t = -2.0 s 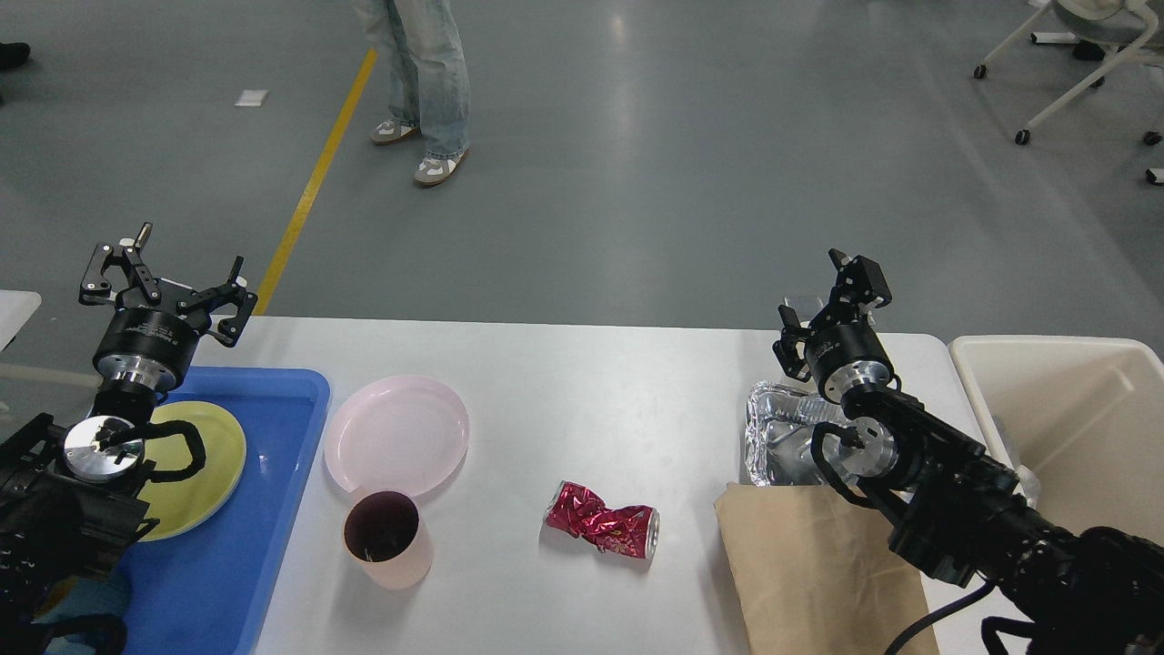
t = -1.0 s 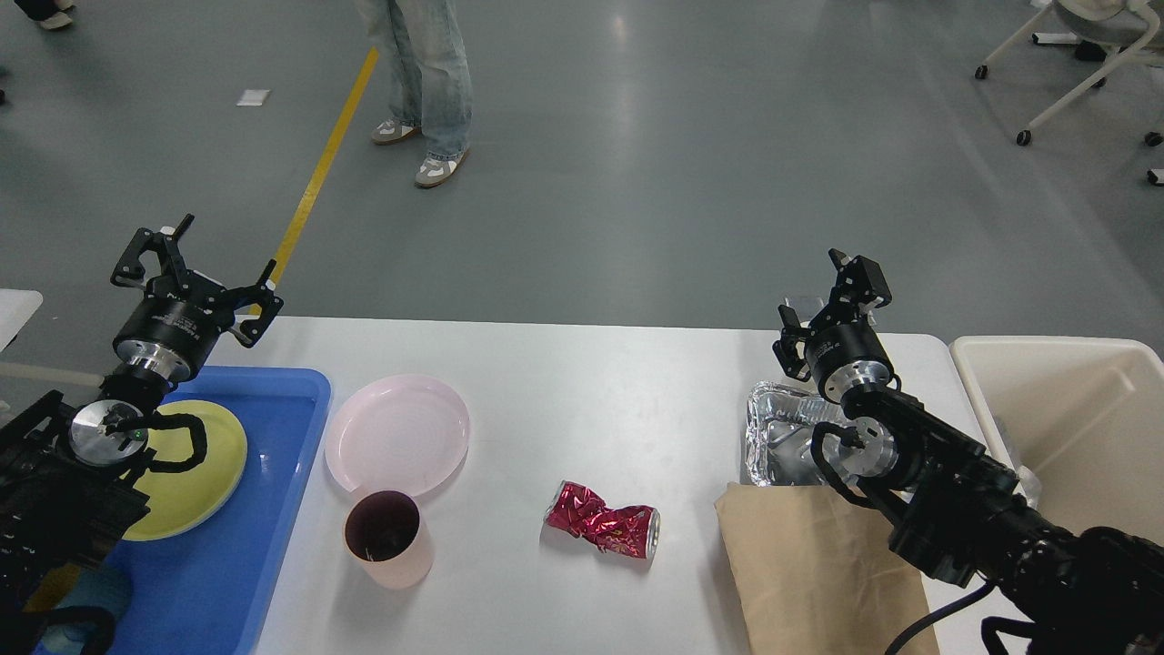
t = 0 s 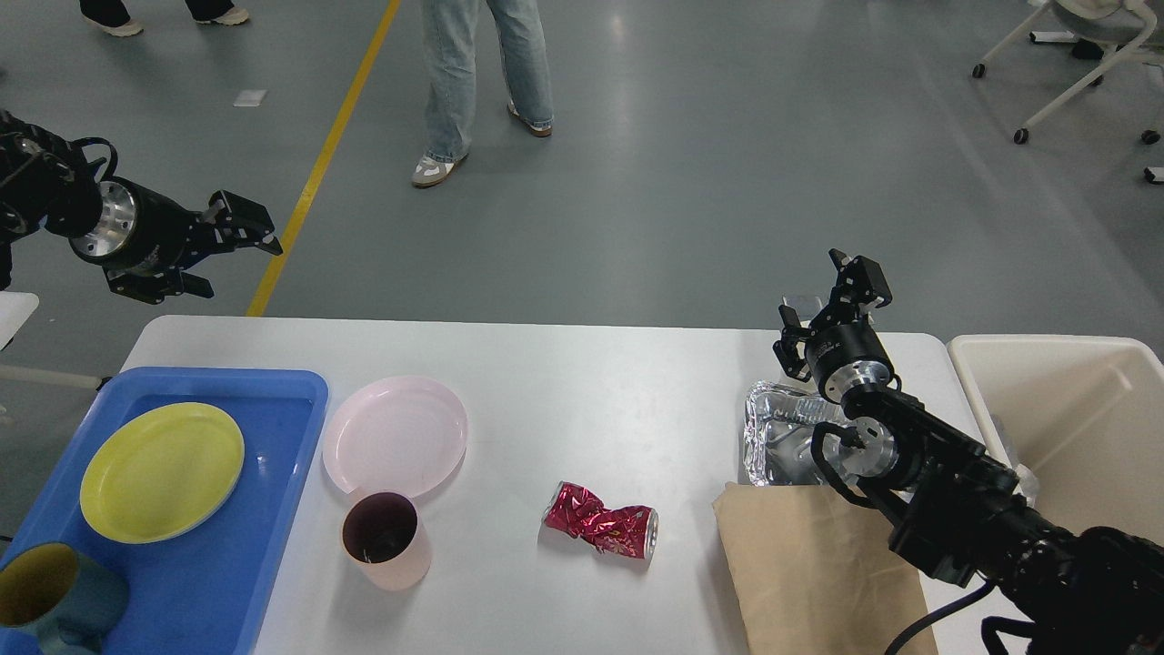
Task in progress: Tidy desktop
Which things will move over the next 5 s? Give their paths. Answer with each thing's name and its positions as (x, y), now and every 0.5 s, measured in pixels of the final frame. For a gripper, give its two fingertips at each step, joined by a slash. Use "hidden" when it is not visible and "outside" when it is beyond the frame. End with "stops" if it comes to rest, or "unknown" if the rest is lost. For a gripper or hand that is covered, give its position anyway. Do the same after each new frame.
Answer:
robot's left gripper: (273, 236)/(213, 276) (284, 258)/(200, 271) (219, 261)/(126, 268) (215, 260)/(122, 266) (254, 275)/(167, 284) (244, 273)/(156, 282) (271, 255)/(184, 264) (330, 334)/(247, 343) (359, 466)/(283, 470) (375, 519)/(319, 520) (358, 540)/(346, 540)

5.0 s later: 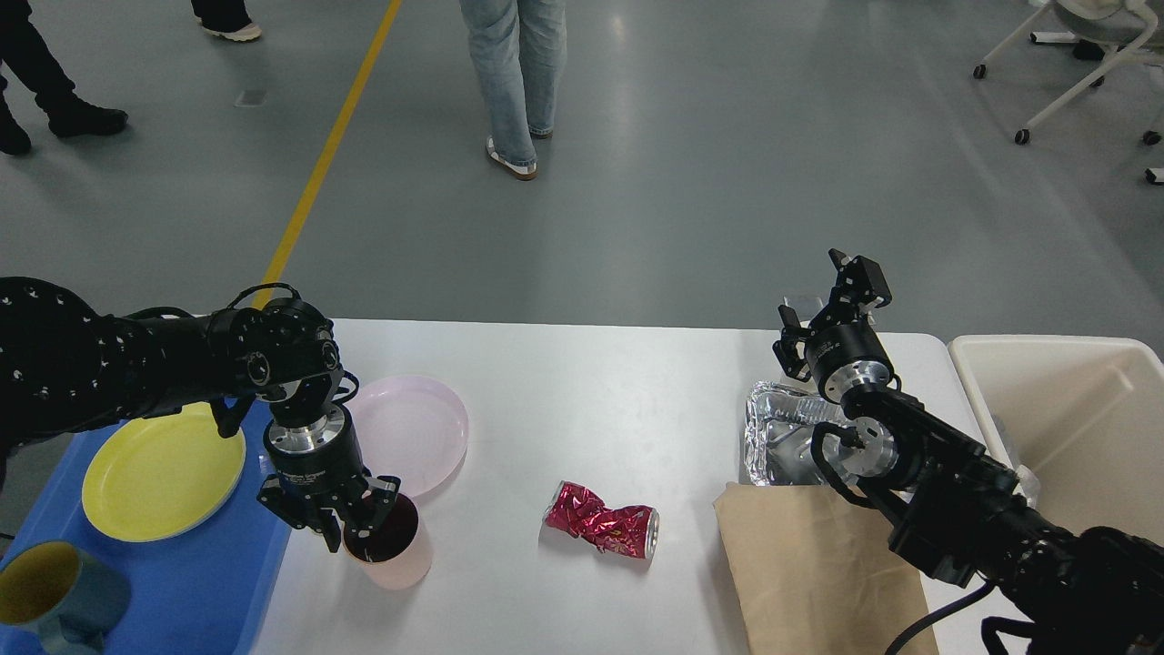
pink mug: (387, 539) (392, 505) (360, 366) (273, 352) (203, 469) (166, 554) (175, 576) (176, 586) stops
robot's left gripper: (357, 541)/(349, 541) (366, 505)/(366, 505) (317, 349)/(317, 349) (238, 352)/(238, 352) (155, 473)/(155, 473) (119, 556)/(119, 556) (142, 587)/(123, 594) (192, 561)/(109, 590) (210, 390)/(120, 401) (292, 237)/(200, 233) (385, 420)/(308, 406)

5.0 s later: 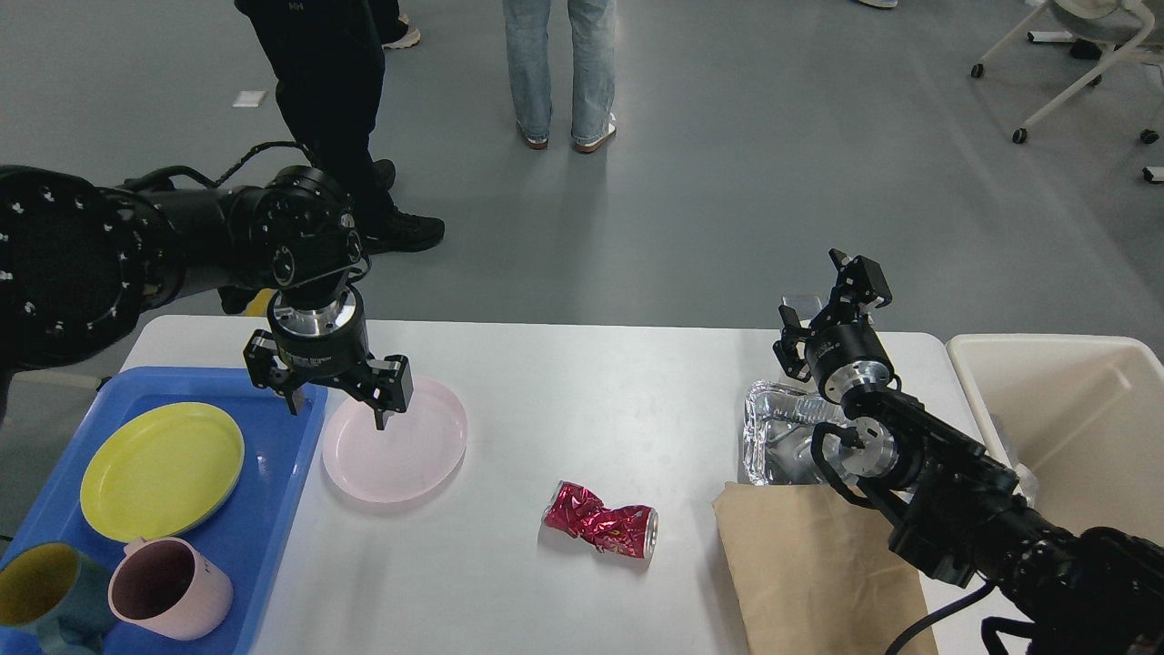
pink plate: (396, 438) (396, 438) (396, 438) (396, 438) (391, 433) (405, 454) (442, 503) (435, 479) (388, 289) (321, 259) (141, 375)
robot's left gripper: (384, 416)/(307, 403) (411, 473)/(345, 466) (402, 479)/(337, 495) (376, 468)/(324, 492) (380, 480)/(347, 496) (375, 492)/(348, 506) (371, 532)/(371, 532) (357, 482)/(357, 482) (308, 311)/(308, 311) (233, 277)/(233, 277) (33, 404)/(33, 404)

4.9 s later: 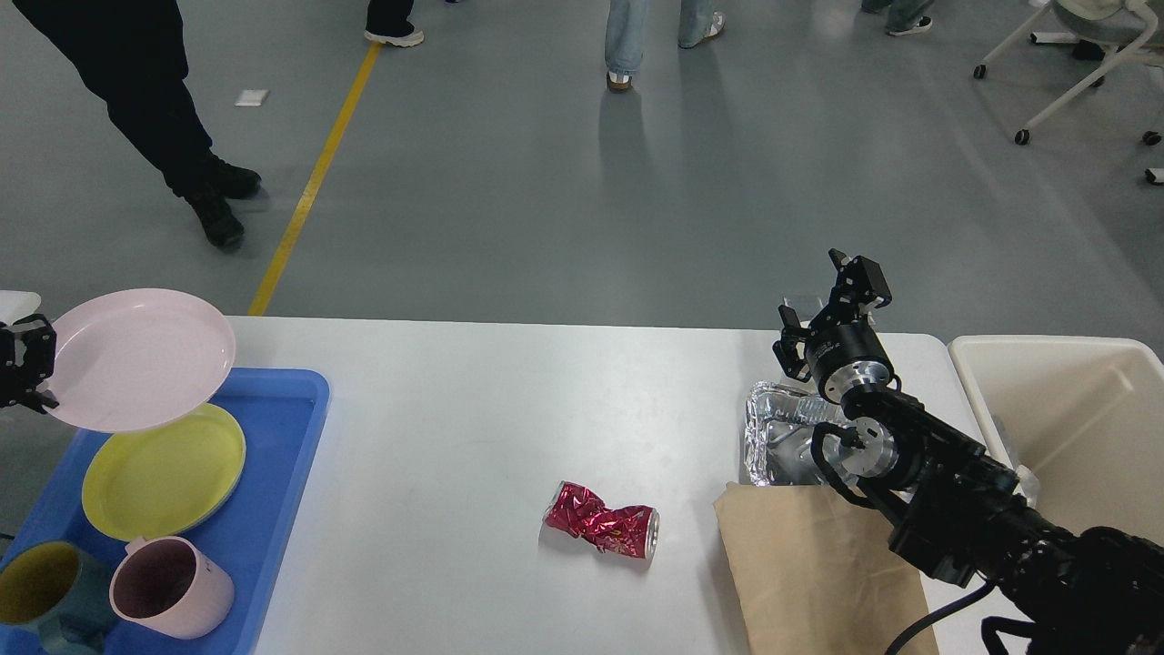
pink plate: (138, 360) (155, 435) (154, 459) (155, 466) stops
robot's left gripper: (57, 386)/(57, 386) (55, 461)/(55, 461) (61, 492)/(60, 493) (70, 478)/(45, 494) (69, 414)/outside (63, 224)/(27, 294) (116, 213)/(136, 285) (105, 172)/(166, 232) (83, 164)/(158, 216) (118, 177)/(191, 226) (166, 194)/(238, 239)

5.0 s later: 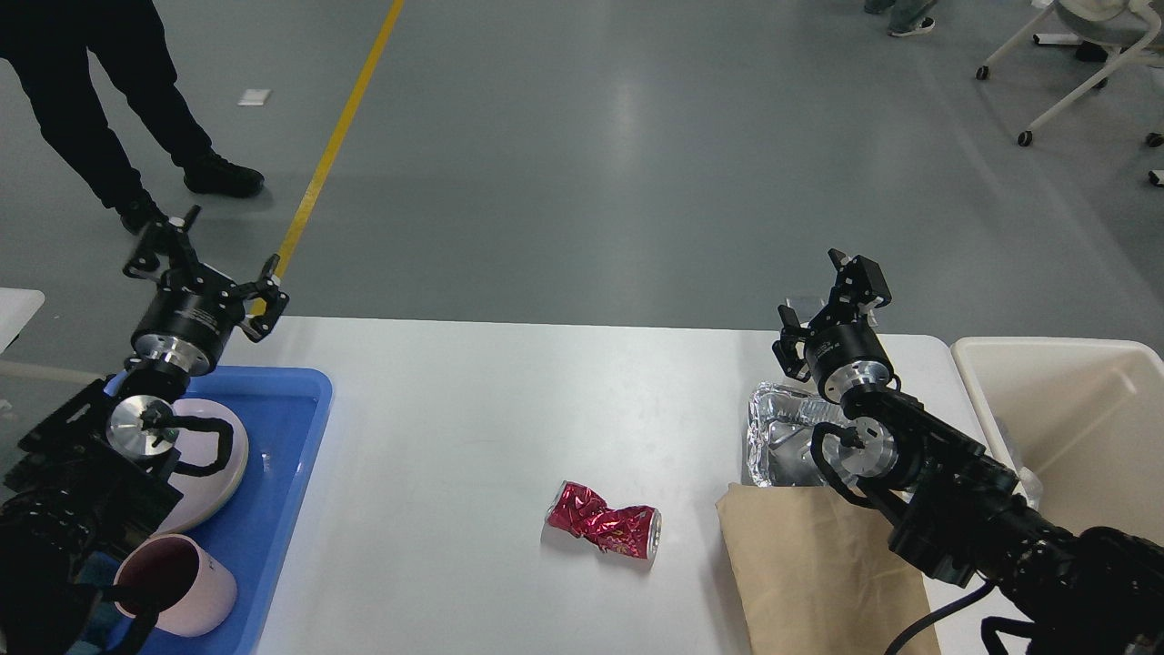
robot's left gripper: (176, 199)/(247, 243) (229, 239)/(297, 279) (230, 256)/(300, 293) (203, 254)/(278, 285) stops
robot's right gripper: (830, 251)/(785, 302) (830, 251)/(785, 302) (830, 251)/(785, 302) (830, 251)/(785, 302) (828, 252)/(783, 303) (866, 188)/(817, 242) (866, 202)/(817, 255) (861, 197)/(812, 250) (871, 188)/(821, 242) (755, 206)/(792, 250) (747, 335)/(815, 351)

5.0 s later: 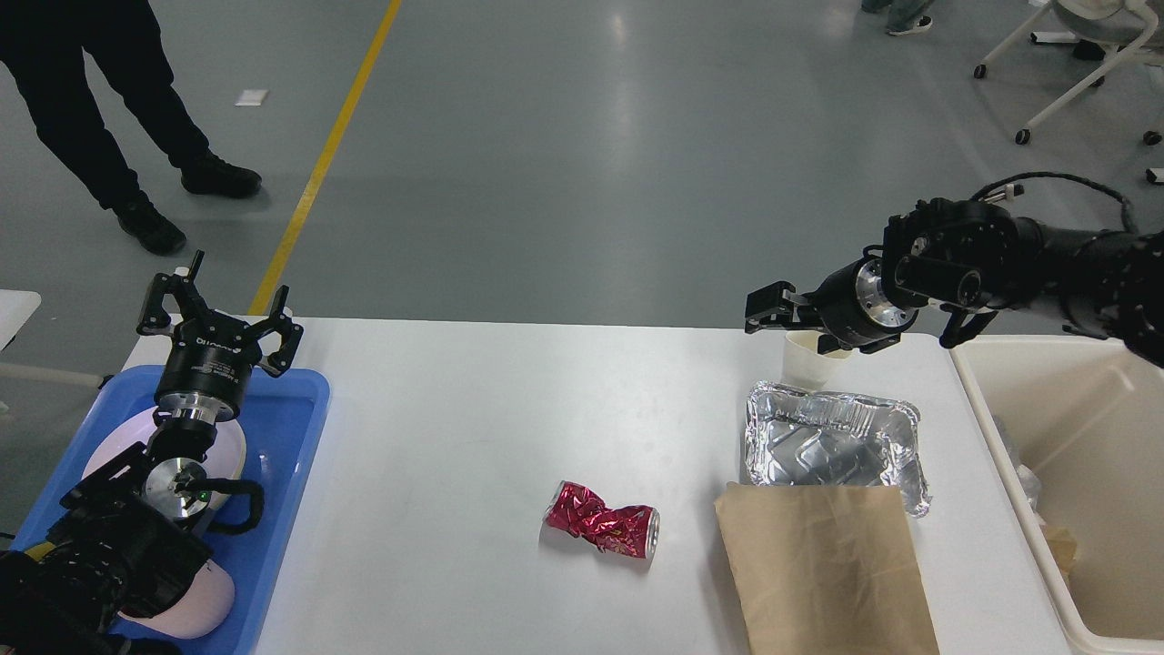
white paper cup: (815, 355) (815, 355) (815, 355) (815, 355) (815, 355) (815, 355) (827, 361) (816, 341) (835, 228) (917, 130) (1127, 419)
robot's right gripper: (746, 337)/(815, 353) (749, 329)/(839, 315) (799, 341)/(877, 344) (833, 320)/(901, 335) (850, 337)/(911, 362) (837, 340)/(889, 363) (865, 368)/(865, 368) (851, 355)/(851, 355) (876, 226)/(876, 226) (965, 134)/(965, 134) outside

